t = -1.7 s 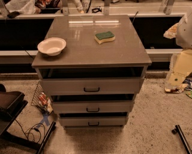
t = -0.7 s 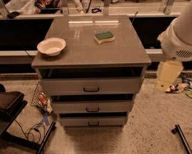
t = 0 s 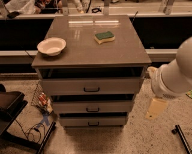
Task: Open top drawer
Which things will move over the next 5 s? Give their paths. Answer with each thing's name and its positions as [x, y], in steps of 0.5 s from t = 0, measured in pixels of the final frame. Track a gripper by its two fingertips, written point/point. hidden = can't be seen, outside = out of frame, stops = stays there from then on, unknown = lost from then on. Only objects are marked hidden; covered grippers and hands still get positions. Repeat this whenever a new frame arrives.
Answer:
robot gripper with yellow fingers: [148, 69]/[149, 118] [143, 72]/[141, 119] [135, 73]/[132, 118] [126, 73]/[123, 116] [116, 74]/[114, 115] [105, 76]/[104, 116] [101, 77]/[101, 116] [99, 76]/[100, 116] [96, 78]/[97, 117] [94, 81]/[95, 119] [92, 81]/[93, 117]

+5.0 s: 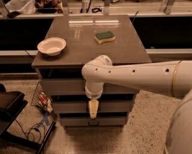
grey top drawer: [92, 84] [91, 85] [91, 86] [91, 88] [91, 89] [91, 89] [91, 89] [91, 90] stops
robot gripper with yellow fingers: [92, 81]/[93, 117] [92, 87]/[92, 109] [91, 93]/[91, 101] [91, 96]/[90, 101] [91, 98]/[91, 102] [91, 99]/[91, 103] [91, 99]/[91, 103] [91, 99]/[91, 103] [91, 99]/[91, 103] [91, 98]/[91, 107] [92, 99]/[92, 109]

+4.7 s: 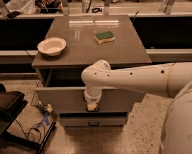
grey top drawer: [91, 90] [91, 91] [91, 93] [91, 94] stops
robot gripper with yellow fingers: [92, 97]/[91, 108] [92, 100]/[92, 109] [92, 103]/[93, 109] [93, 105]/[93, 110] [93, 106]/[93, 110] [96, 102]/[97, 106] [107, 90]/[108, 93] [117, 78]/[118, 82] [121, 75]/[122, 79] [120, 78]/[121, 81] [118, 83]/[119, 86]

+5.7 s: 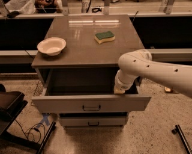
grey top drawer: [91, 95] [91, 96] [92, 98] [92, 98] [92, 98] [92, 99] [92, 101] [92, 106] [92, 109] stops
robot gripper with yellow fingers: [117, 89]/[118, 92] [121, 92]/[122, 95] [128, 94]/[129, 98] [130, 93]/[131, 97] [127, 92]/[128, 96] [126, 94]/[127, 97] [127, 98]/[128, 102] [130, 105]/[131, 108] [131, 108]/[131, 111] [131, 108]/[132, 111] [129, 104]/[131, 113]

